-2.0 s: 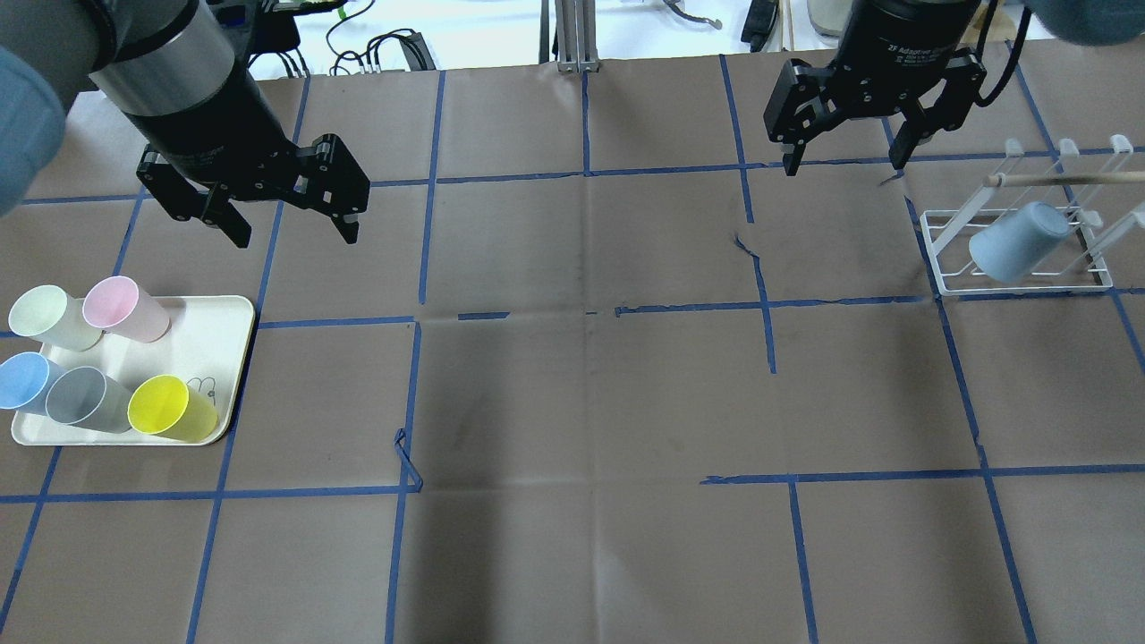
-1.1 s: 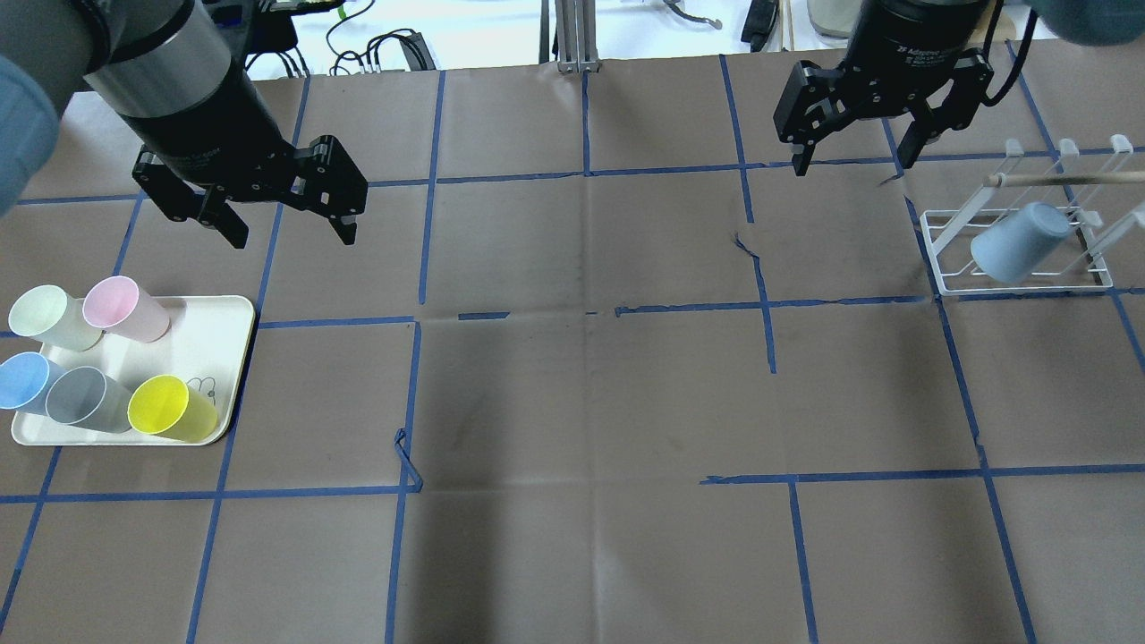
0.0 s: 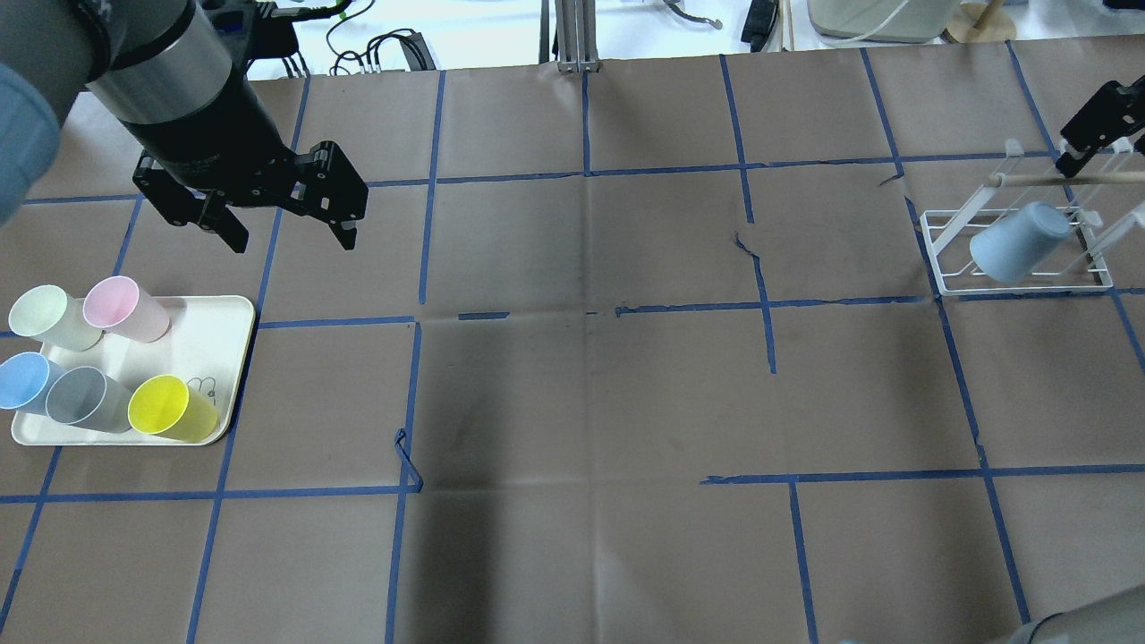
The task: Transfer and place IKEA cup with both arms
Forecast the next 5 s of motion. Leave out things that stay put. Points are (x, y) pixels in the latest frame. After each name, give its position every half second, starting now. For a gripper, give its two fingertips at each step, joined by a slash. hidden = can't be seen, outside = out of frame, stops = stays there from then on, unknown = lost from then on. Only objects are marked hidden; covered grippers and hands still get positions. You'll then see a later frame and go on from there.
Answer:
light blue cup: (1018, 241) (1018, 242) (1016, 243) (1016, 243) (1018, 242) (1016, 242) (1015, 243) (1018, 242) (1026, 239) (1048, 222) (1085, 200)
robot's right gripper: (1065, 169)/(1139, 152) (1026, 220)/(1093, 203) (1003, 242)/(1069, 228) (998, 245)/(1063, 232) (1003, 232)/(1068, 218) (1006, 231)/(1062, 219) (1002, 234)/(1060, 222) (1008, 232)/(1059, 222) (1019, 222)/(1068, 212) (1040, 207)/(1092, 195) (1083, 179)/(1141, 167)

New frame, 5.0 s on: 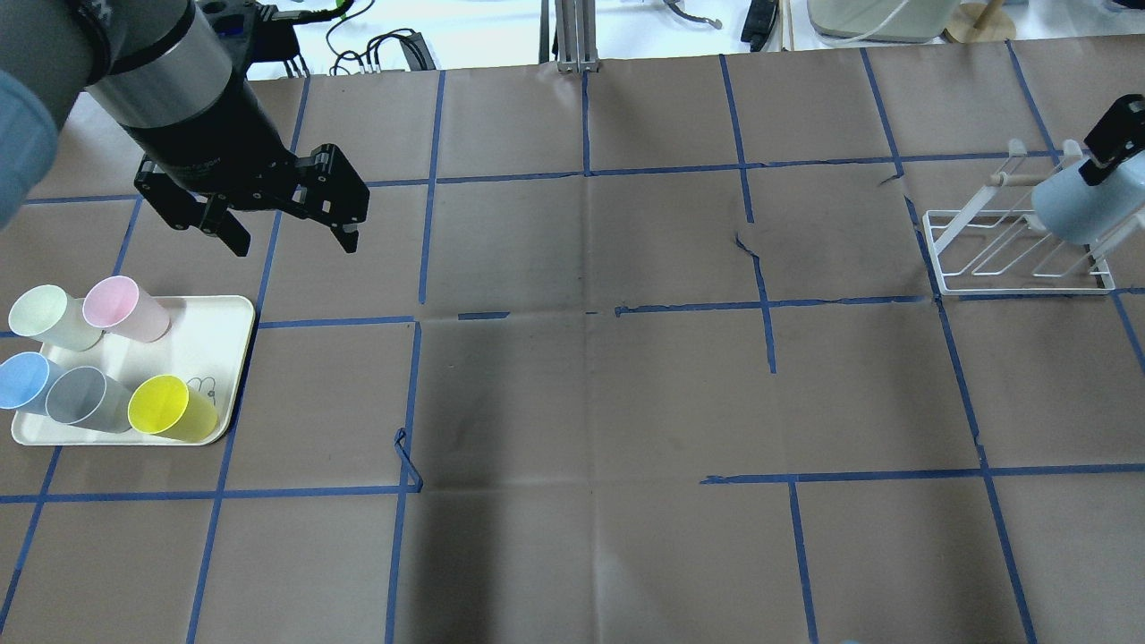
light blue cup: (1088, 199) (1000, 190) (880, 170) (721, 159) (599, 162) (562, 166) (562, 166) (562, 168) (565, 178) (557, 181) (510, 194)
robot's left gripper: (251, 248)/(349, 244) (264, 271)/(356, 259) (277, 289)/(346, 265) (359, 266)/(400, 215) (421, 226)/(437, 153) (439, 172)/(446, 93) (504, 178)/(522, 103) (535, 177)/(549, 130) (547, 155)/(548, 152) (547, 152)/(548, 150) (521, 160)/(522, 158)
robot's right gripper: (1084, 177)/(1142, 165) (1013, 160)/(1057, 163) (898, 138)/(916, 163) (752, 130)/(755, 169) (611, 139)/(614, 185) (592, 143)/(595, 190) (591, 143)/(595, 191) (592, 143)/(596, 190) (593, 140)/(596, 190) (603, 122)/(606, 194) (622, 129)/(631, 193)

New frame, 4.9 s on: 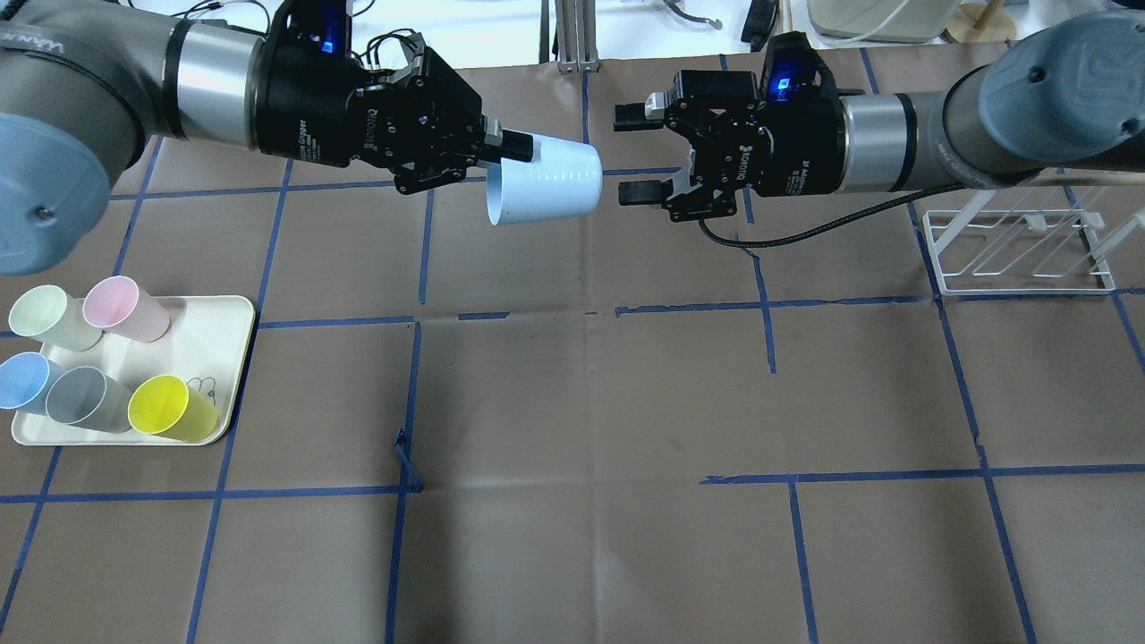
light blue cup: (544, 181) (427, 227) (318, 266) (241, 274) (206, 294) (181, 314) (189, 331) stops
robot's left gripper: (534, 153)/(535, 151) (456, 211)/(458, 209) (340, 252)/(342, 251) (266, 265)/(269, 265) (214, 287)/(217, 288) (202, 308)/(204, 308) (209, 325)/(211, 325) (210, 330)/(213, 330) (184, 328)/(220, 330) (163, 304)/(230, 310) (214, 247)/(293, 250)
robot's right gripper: (613, 121)/(618, 190) (654, 174)/(686, 218) (742, 181)/(811, 199) (785, 165)/(877, 165) (788, 148)/(883, 149) (787, 148)/(881, 150) (788, 148)/(882, 150) (792, 147)/(887, 148) (790, 150)/(884, 152) (791, 161)/(886, 162) (790, 164)/(884, 166)

